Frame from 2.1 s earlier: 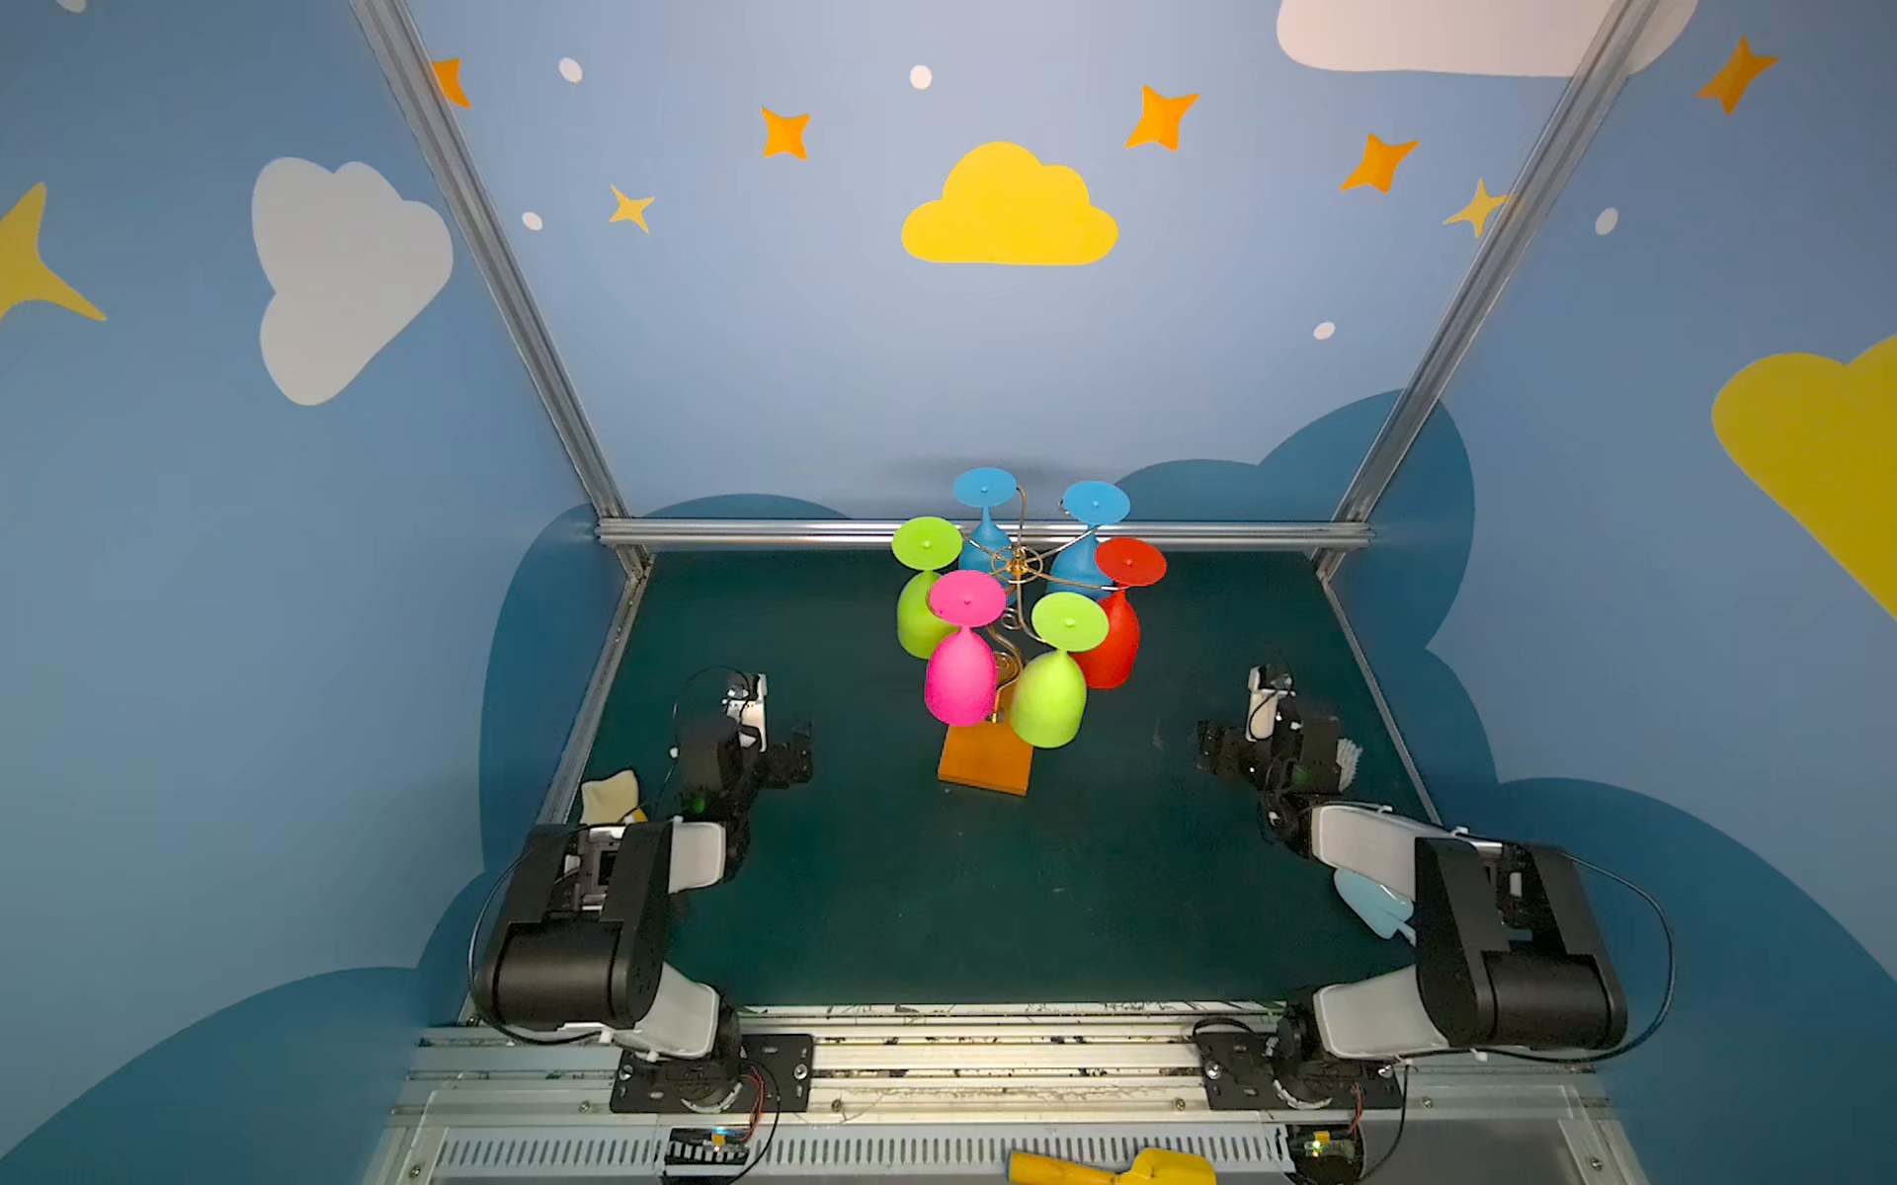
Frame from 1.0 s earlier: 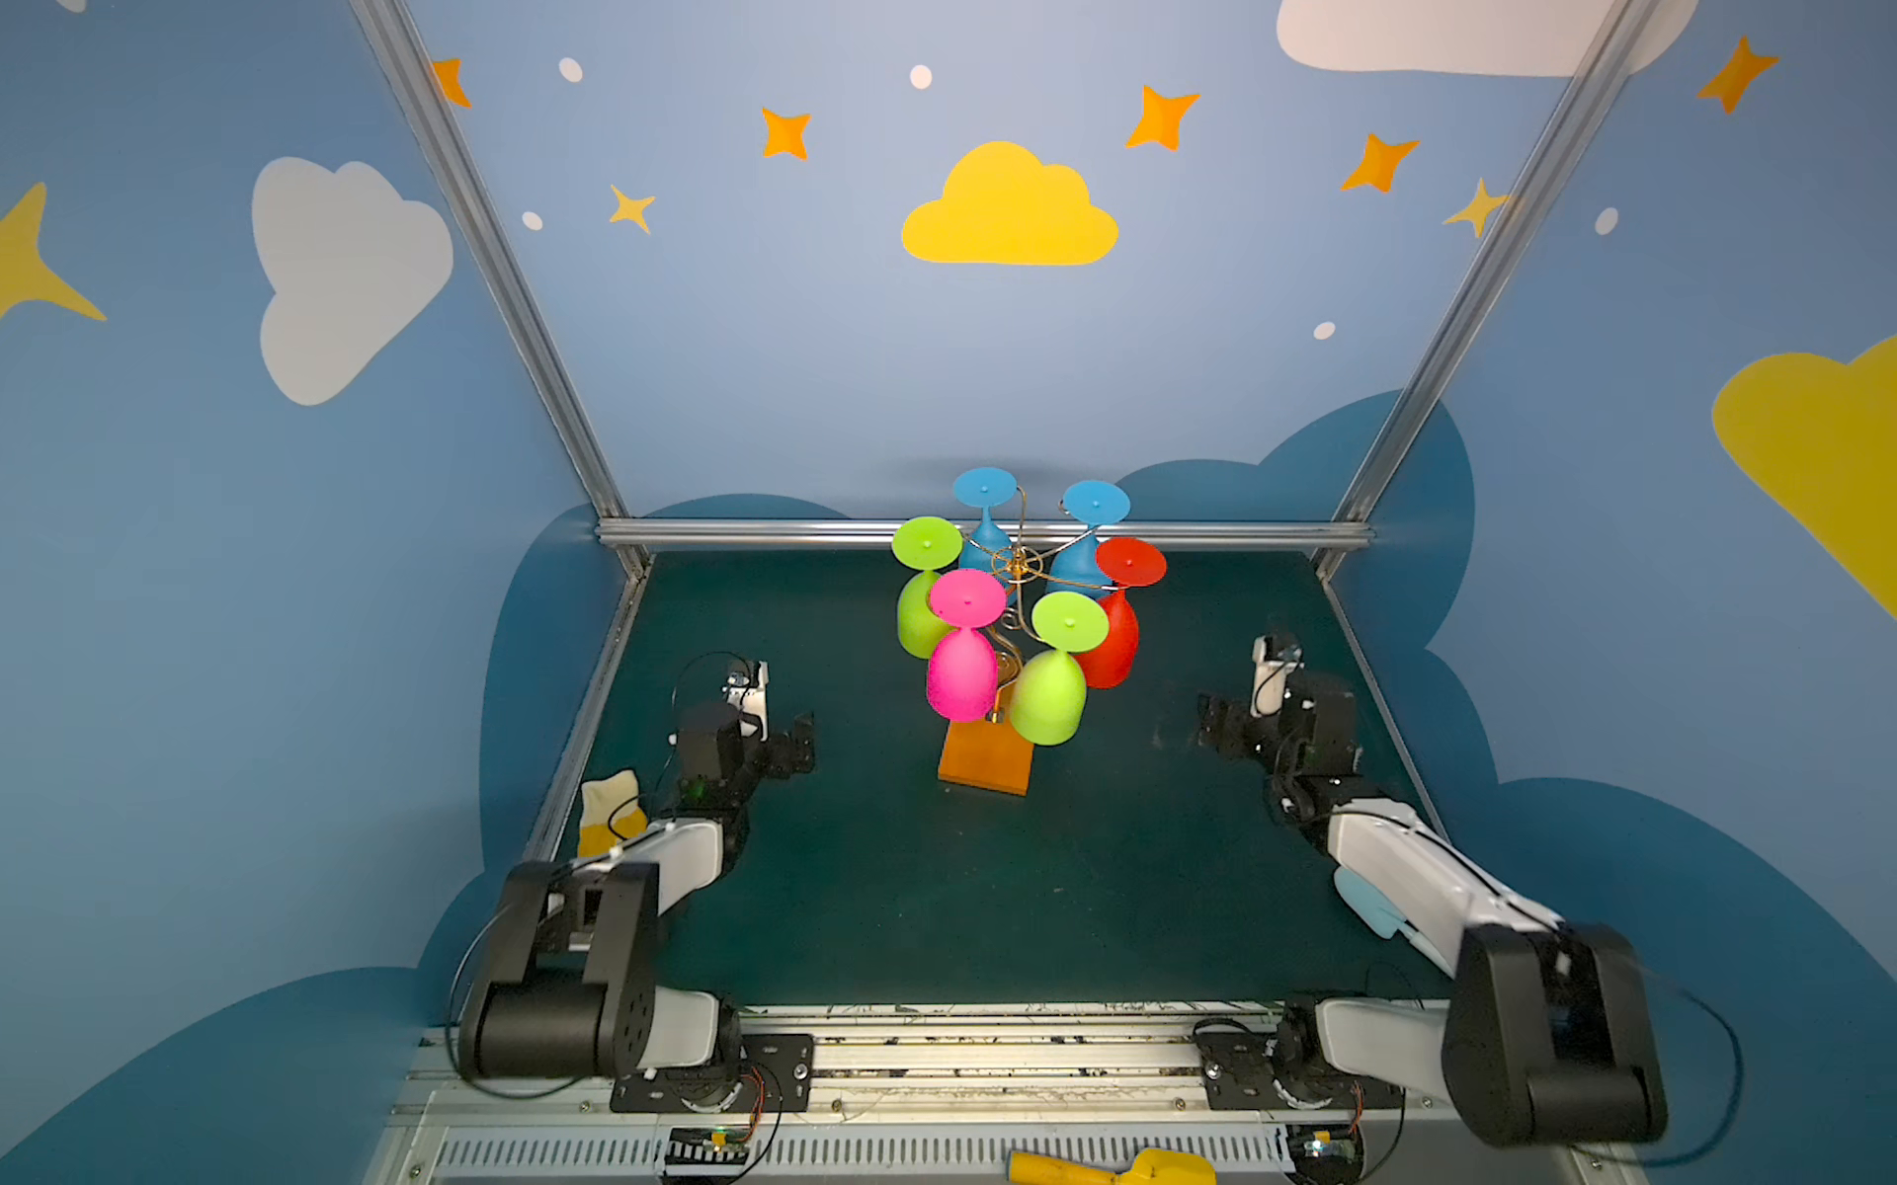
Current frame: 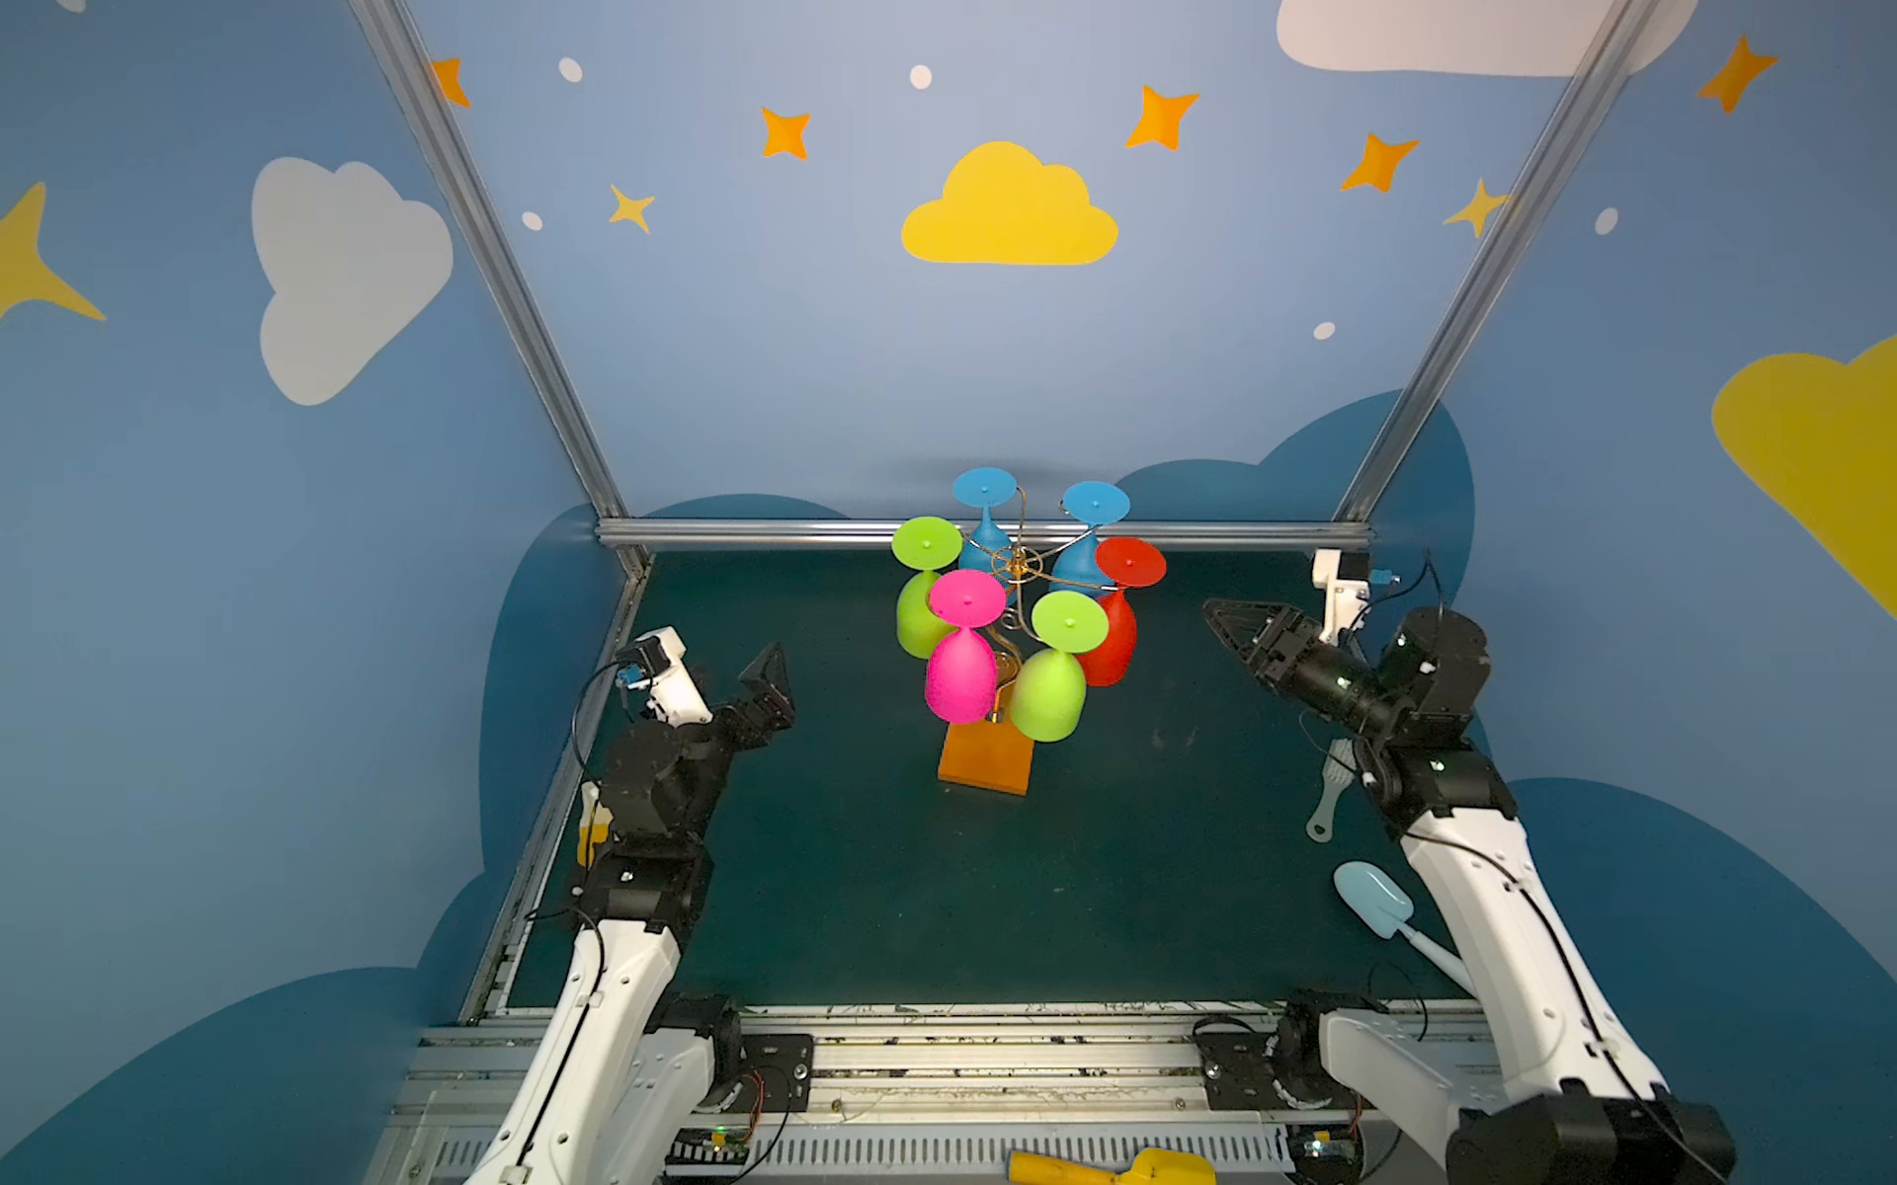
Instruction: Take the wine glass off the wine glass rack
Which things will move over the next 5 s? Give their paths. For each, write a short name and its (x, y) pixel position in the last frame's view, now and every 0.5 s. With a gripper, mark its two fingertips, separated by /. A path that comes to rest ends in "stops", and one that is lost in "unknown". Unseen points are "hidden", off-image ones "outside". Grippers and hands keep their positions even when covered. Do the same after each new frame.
red wine glass: (1114, 616) (1114, 616) (1104, 609) (1113, 612) (1124, 606) (1127, 602) (1125, 599) (1111, 601) (1100, 597) (1092, 580) (1102, 571)
right gripper: (1203, 604)/(1209, 622) (1175, 552)/(1173, 570) (1136, 537)/(1142, 559) (1132, 540)/(1138, 556) (1143, 541)/(1146, 553) (1148, 538)/(1151, 550) (1145, 539)/(1148, 550) (1128, 545)/(1131, 557) (1112, 541)/(1118, 553) (1106, 527)/(1112, 539) (1120, 516)/(1125, 528)

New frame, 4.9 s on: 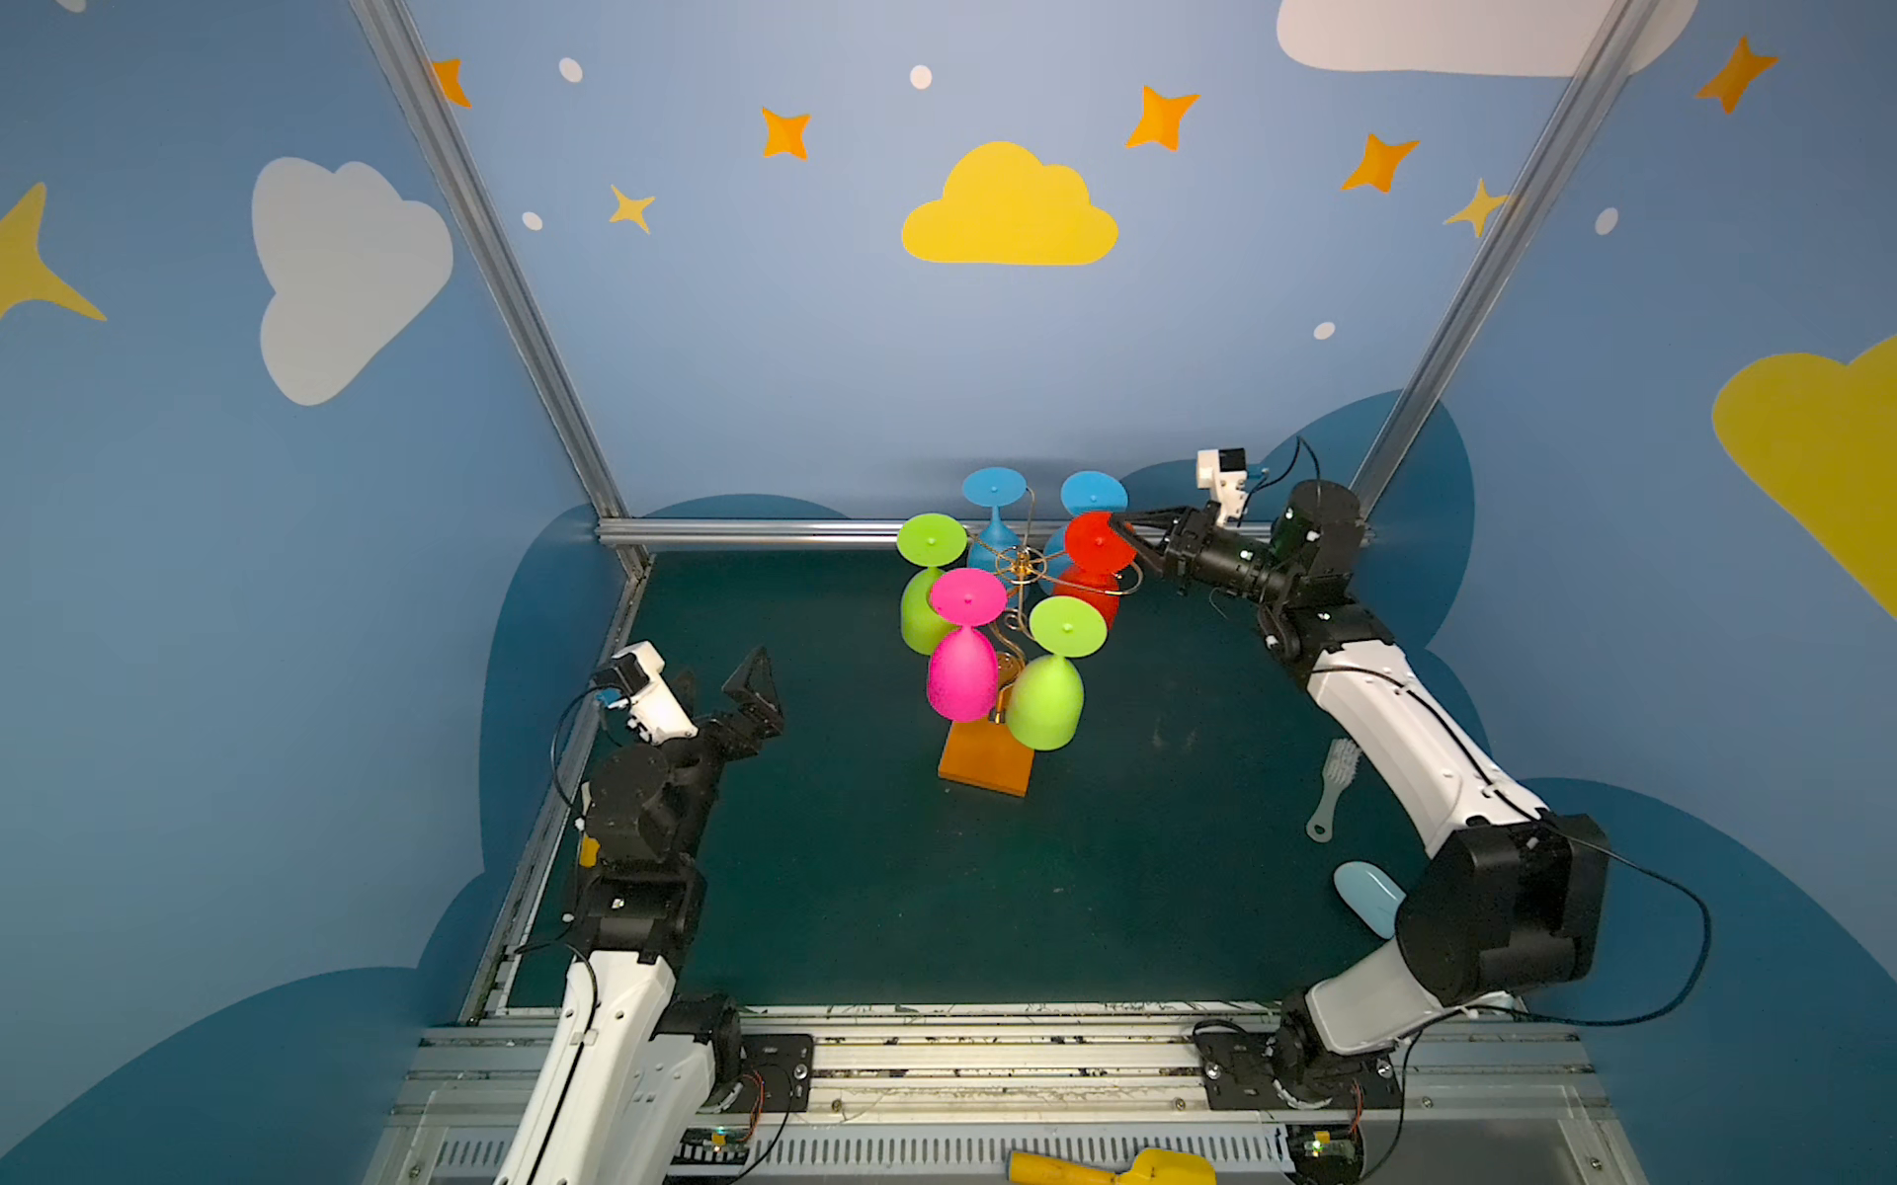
red wine glass: (1094, 572) (1123, 569) (1159, 592) (1214, 590) (1218, 567) (1156, 562) (1094, 569) (1081, 568) (1067, 564) (996, 524) (1002, 527)
left gripper: (762, 649)/(759, 667) (759, 649)/(756, 667) (753, 646)/(747, 664) (806, 601)/(768, 604) (900, 601)/(866, 577) (1004, 622)/(987, 580) (1063, 608)/(1050, 568) (1075, 599)/(1061, 579) (1059, 591)/(1051, 583) (984, 539)/(975, 542) (987, 536)/(978, 539)
right gripper: (1109, 518)/(1114, 530) (1150, 510)/(1153, 521) (1189, 530)/(1192, 542) (1233, 541)/(1236, 553) (1233, 530)/(1236, 542) (1168, 533)/(1171, 545) (1096, 545)/(1099, 557) (1079, 545)/(1082, 557) (1066, 545)/(1069, 560) (1162, 513)/(1109, 560) (1162, 530)/(1103, 613)

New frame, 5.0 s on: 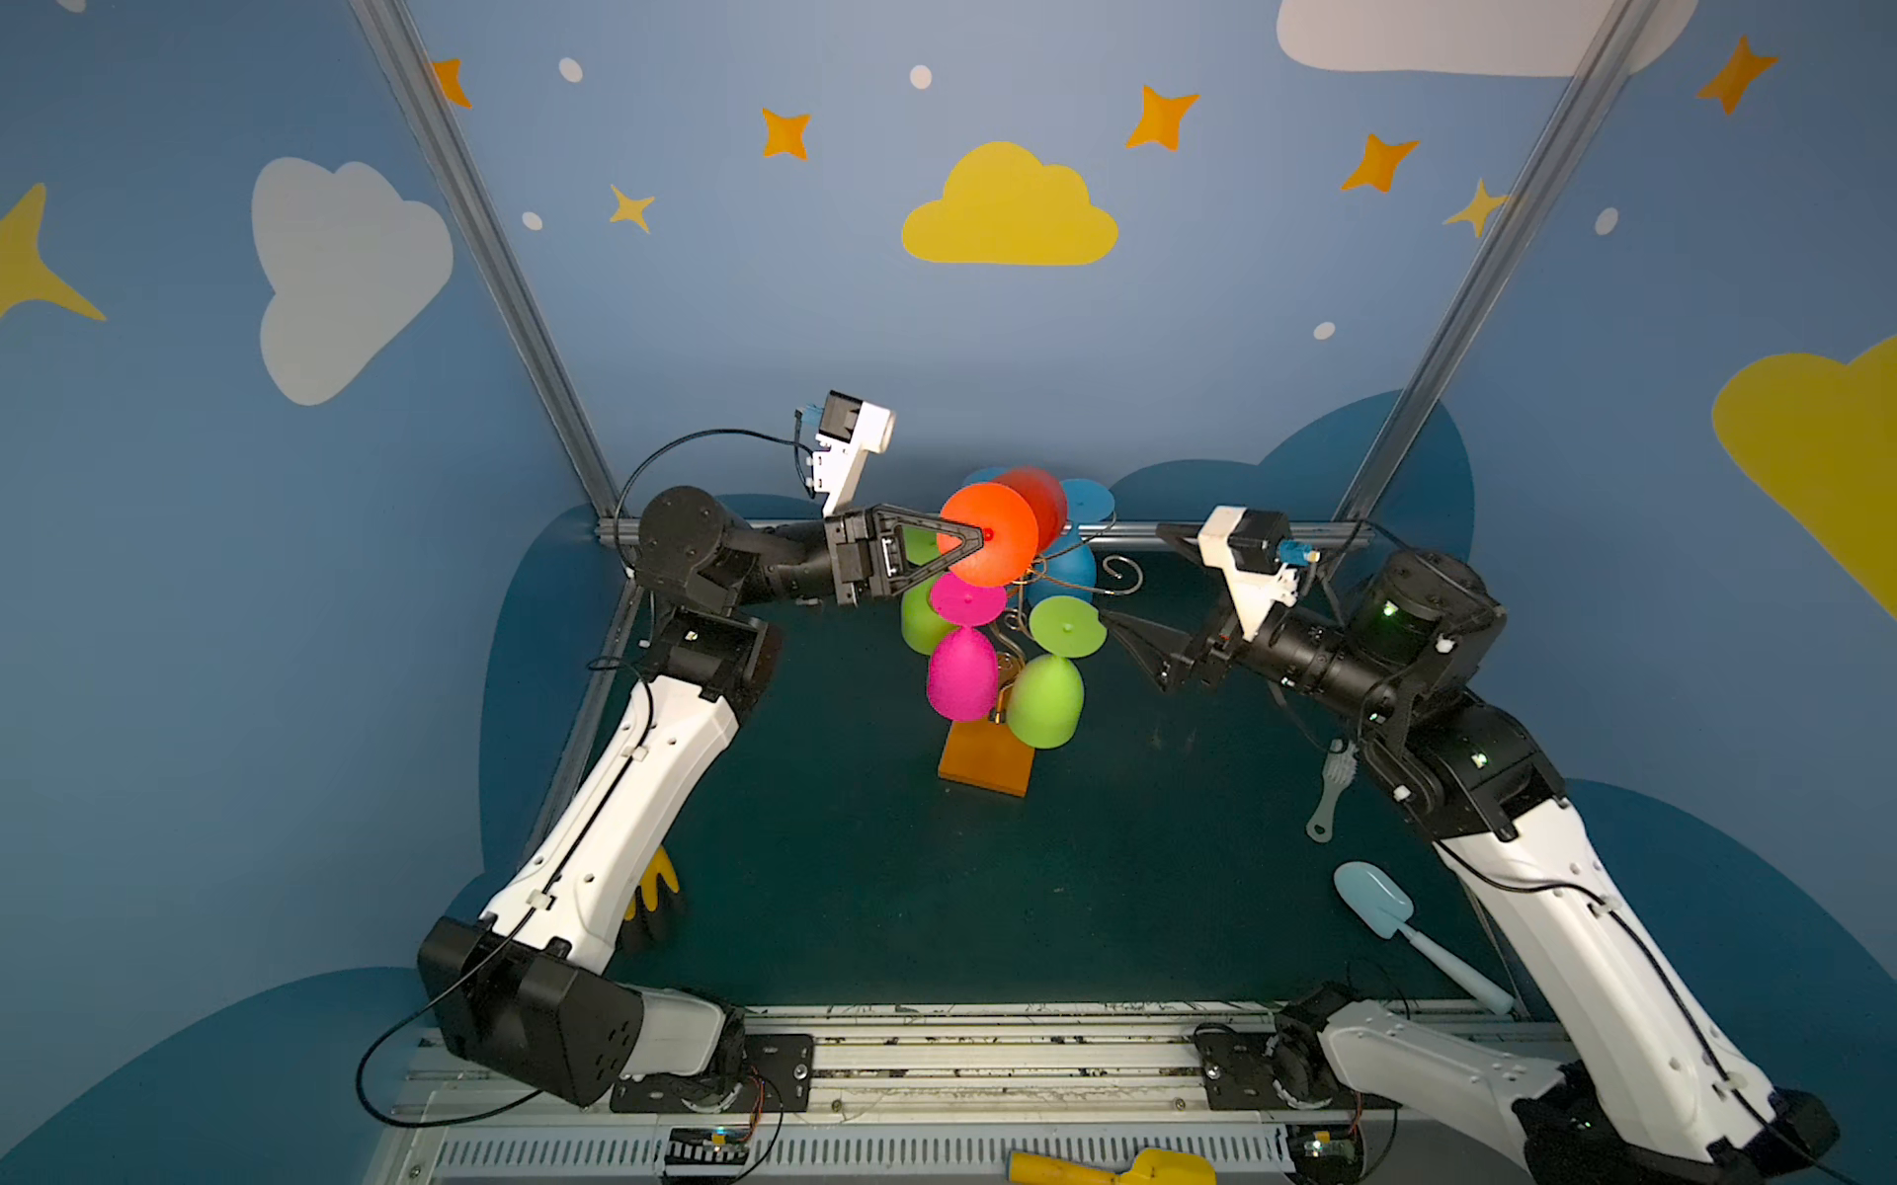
red wine glass: (1002, 527) (1008, 530) (1013, 530) (1015, 529) (1008, 525) (1008, 527) (1015, 528) (1034, 532) (1072, 530) (1105, 537) (1088, 557)
left gripper: (987, 536)/(978, 539) (990, 533)/(981, 536) (993, 533)/(984, 536) (995, 531)/(986, 535) (990, 524)/(981, 530) (990, 524)/(981, 530) (987, 527)/(979, 529) (974, 541)/(970, 521) (1004, 577)/(970, 515) (1023, 598)/(984, 513) (1035, 582)/(1001, 508)
right gripper: (1162, 530)/(1103, 613) (1094, 510)/(1046, 610) (1063, 490)/(1035, 597) (1037, 476)/(1024, 585) (1034, 485)/(1017, 579) (1032, 484)/(1017, 584) (1039, 492)/(1018, 588) (1065, 505)/(1024, 596) (1106, 510)/(1050, 602) (1141, 517)/(1081, 614) (1130, 543)/(1073, 634)

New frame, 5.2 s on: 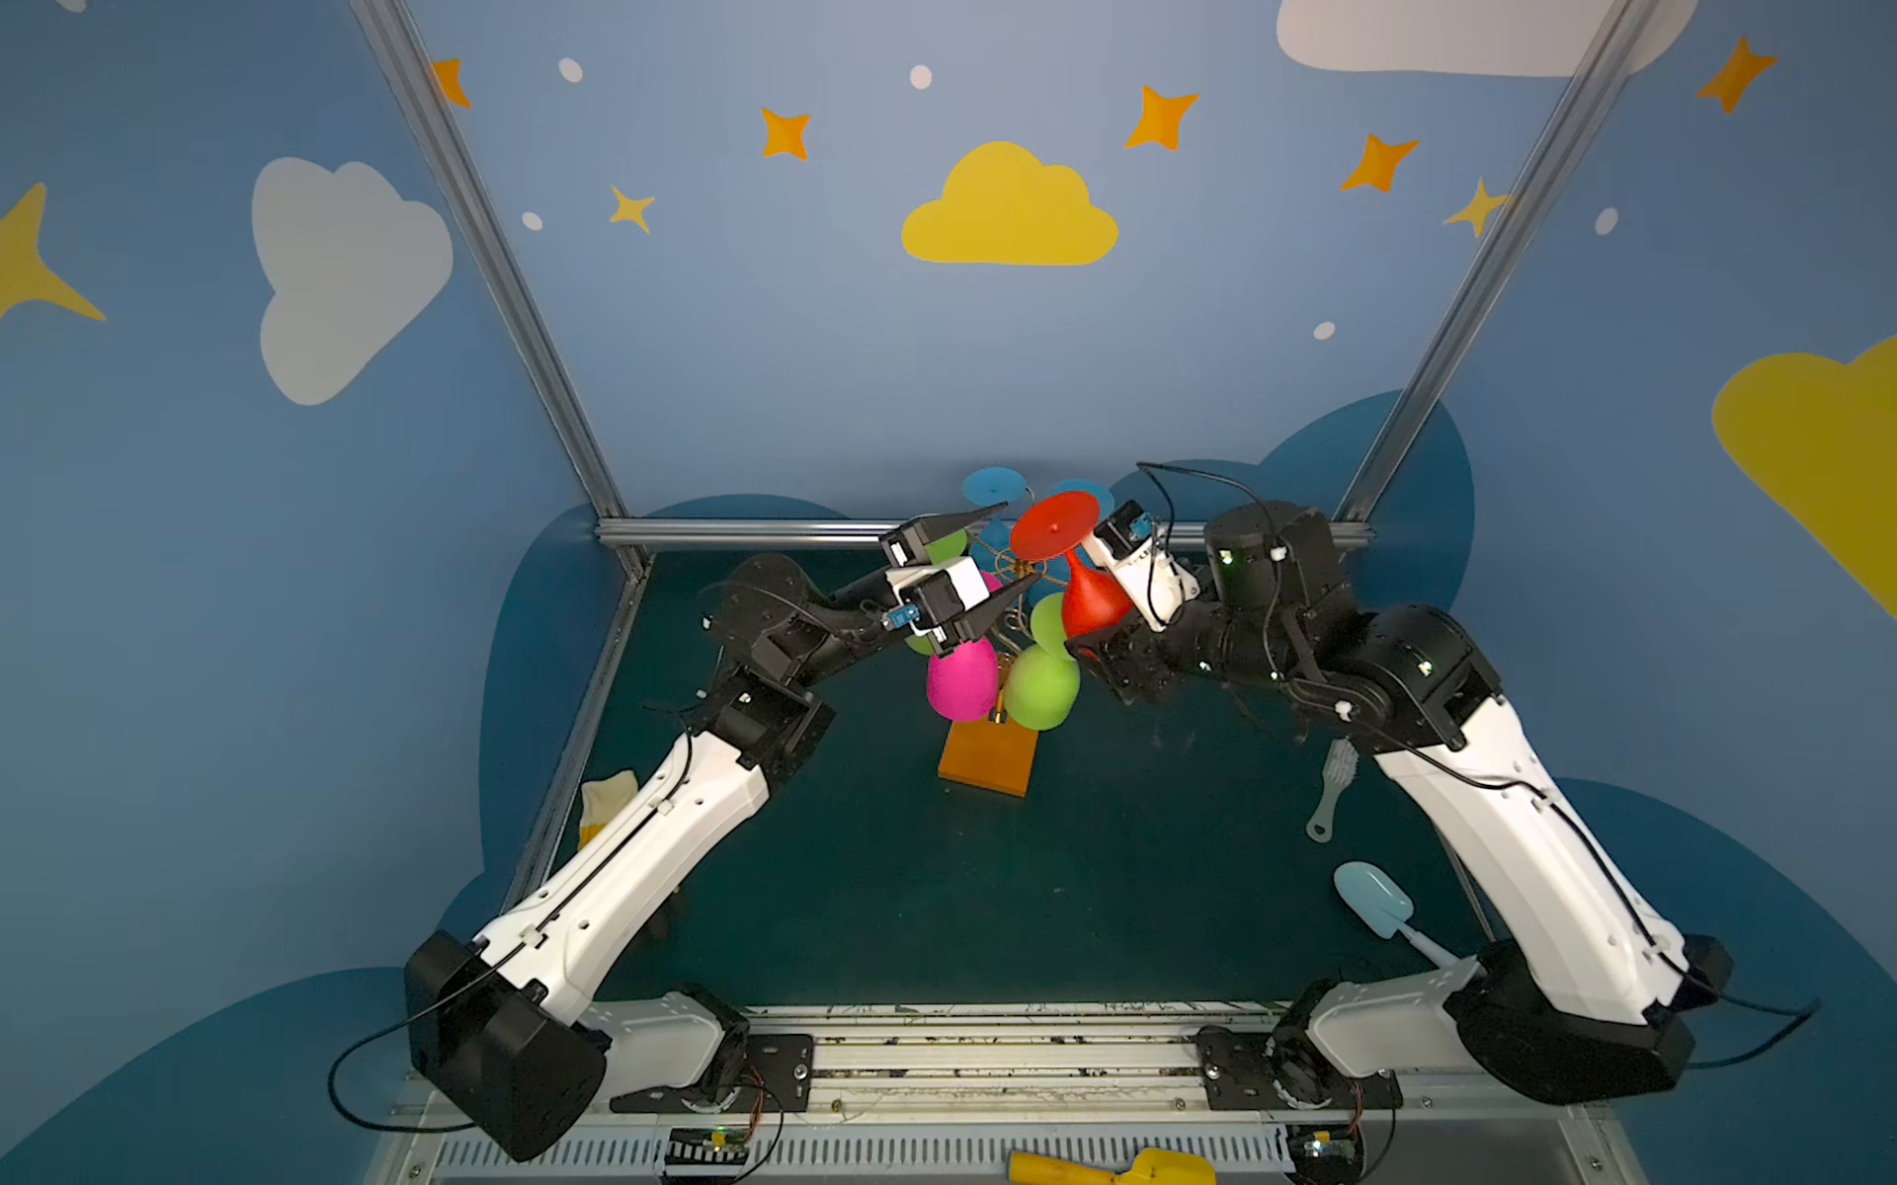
red wine glass: (1079, 566) (1065, 573) (1061, 578) (1063, 585) (1050, 588) (1025, 577) (1010, 567) (1008, 563) (1011, 560) (1064, 540) (1212, 513)
left gripper: (1040, 575)/(1008, 507) (1038, 559)/(1017, 517) (1026, 533)/(1020, 527) (1017, 530)/(1011, 524) (972, 536)/(964, 529) (933, 542)/(924, 535) (922, 542)/(913, 536) (922, 542)/(913, 536) (925, 545)/(906, 533) (909, 549)/(855, 525) (831, 546)/(757, 541)
right gripper: (1123, 554)/(1067, 643) (1110, 559)/(1054, 650) (1106, 563)/(1049, 655) (1109, 568)/(1049, 656) (1140, 586)/(1083, 658) (1162, 583)/(1106, 629) (1141, 566)/(1097, 594) (1091, 554)/(1079, 572) (1083, 558)/(1077, 569) (1137, 541)/(1131, 553) (1280, 527)/(1274, 539)

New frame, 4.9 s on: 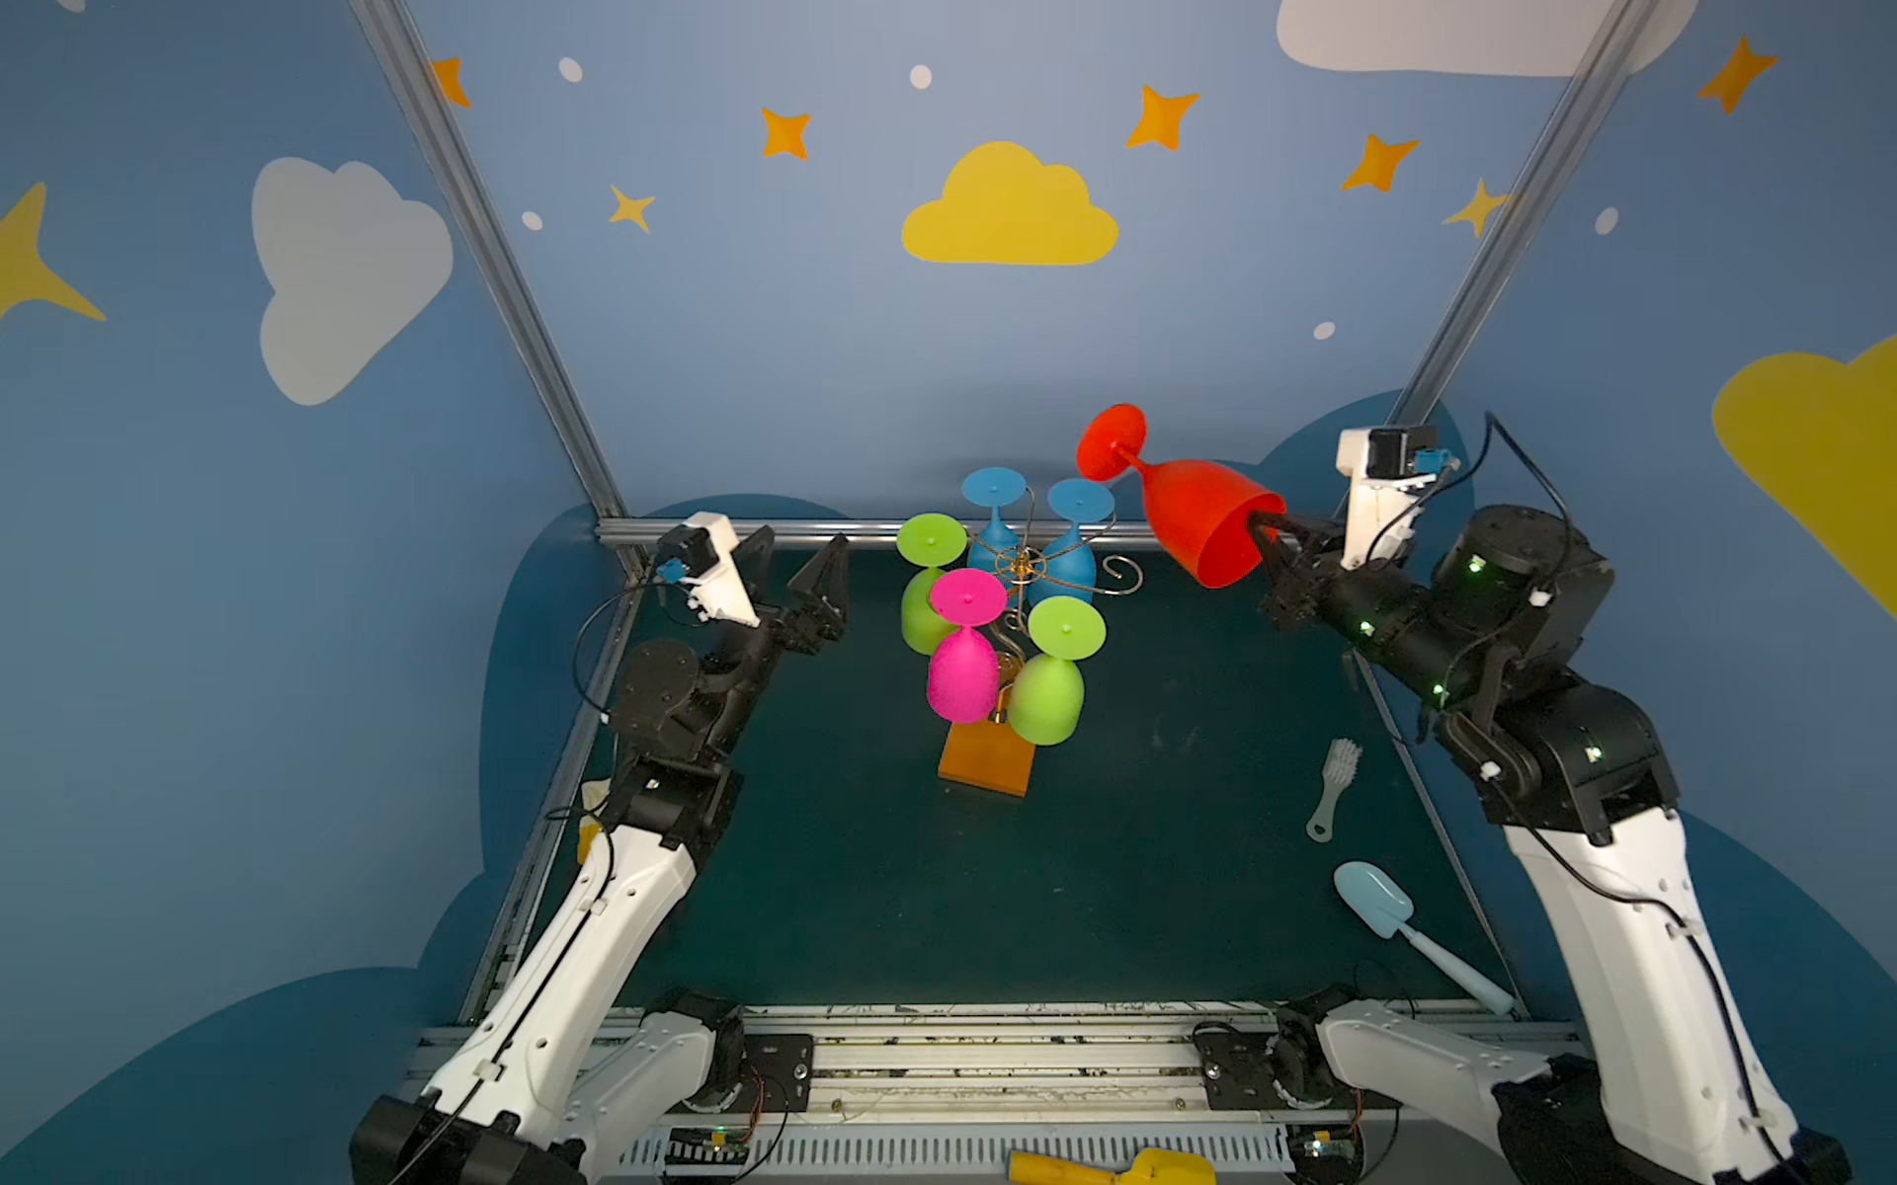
red wine glass: (1186, 501) (1286, 545) (1229, 587) (1174, 606) (1164, 626) (1159, 631) (1155, 632) (1161, 634) stops
left gripper: (842, 536)/(768, 527) (800, 572)/(726, 577) (795, 602)/(720, 614) (786, 610)/(715, 622) stops
right gripper: (1257, 515)/(1251, 527) (1343, 557)/(1337, 572) (1266, 568)/(1262, 586) (1202, 577)/(1199, 592) (1184, 589)/(1185, 604) (1177, 591)/(1182, 608) (1174, 587)/(1184, 611) (1188, 581)/(1196, 607) (1213, 565)/(1211, 589) (1225, 576)/(1220, 598) (1200, 618)/(1203, 639)

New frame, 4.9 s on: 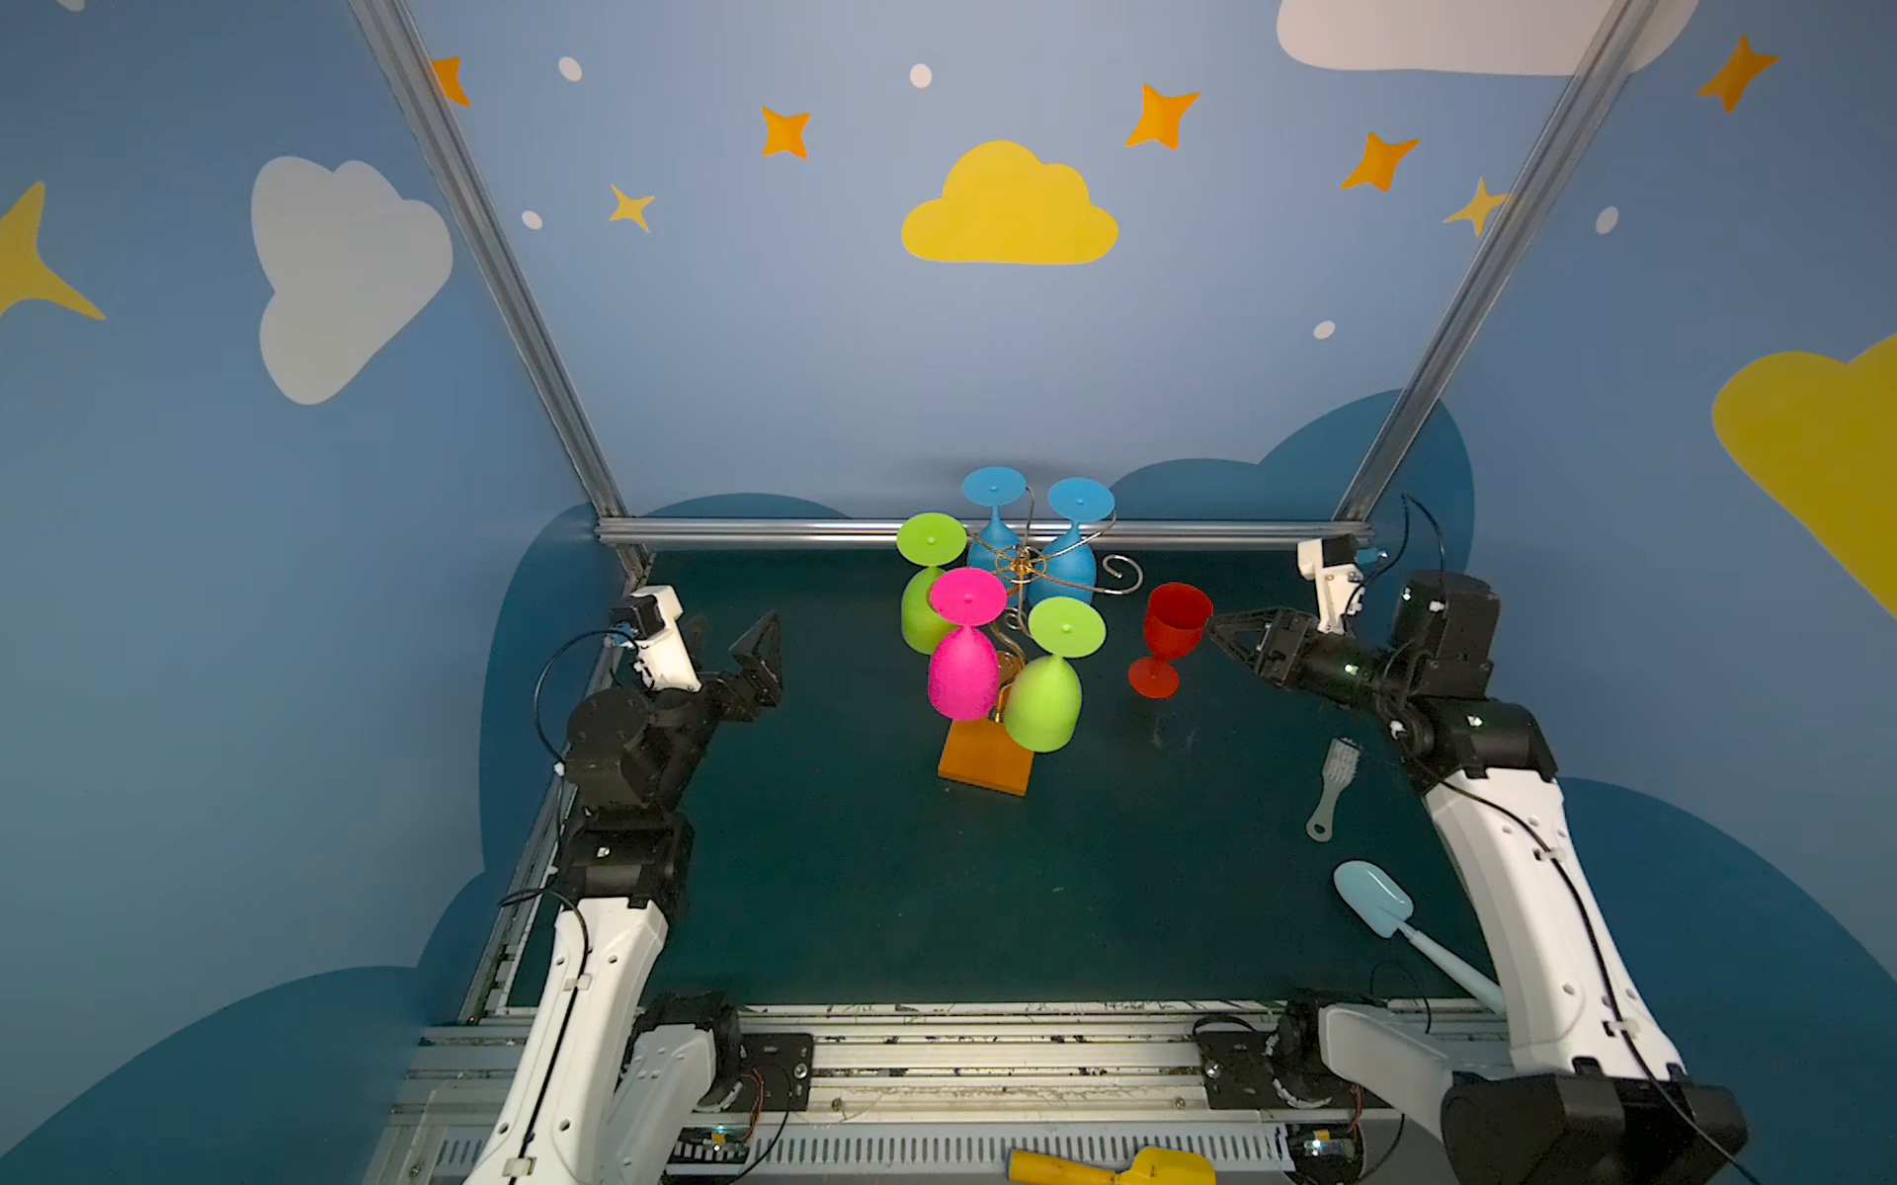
green wine glass: (1052, 675) (1052, 675) (1052, 675) (1058, 634) (1058, 633) (1054, 628) (1035, 626) (1029, 616) (1038, 604) stops
right gripper: (1212, 616)/(1215, 637) (1120, 631)/(1123, 649) (1082, 625)/(1088, 643) (1076, 616)/(1079, 627) (1076, 612)/(1079, 624) (1072, 607)/(1075, 619) (1053, 607)/(1056, 617) (1047, 595)/(1050, 607) (1060, 578)/(1063, 590) (1070, 572)/(1073, 584) (1079, 578)/(1082, 590)

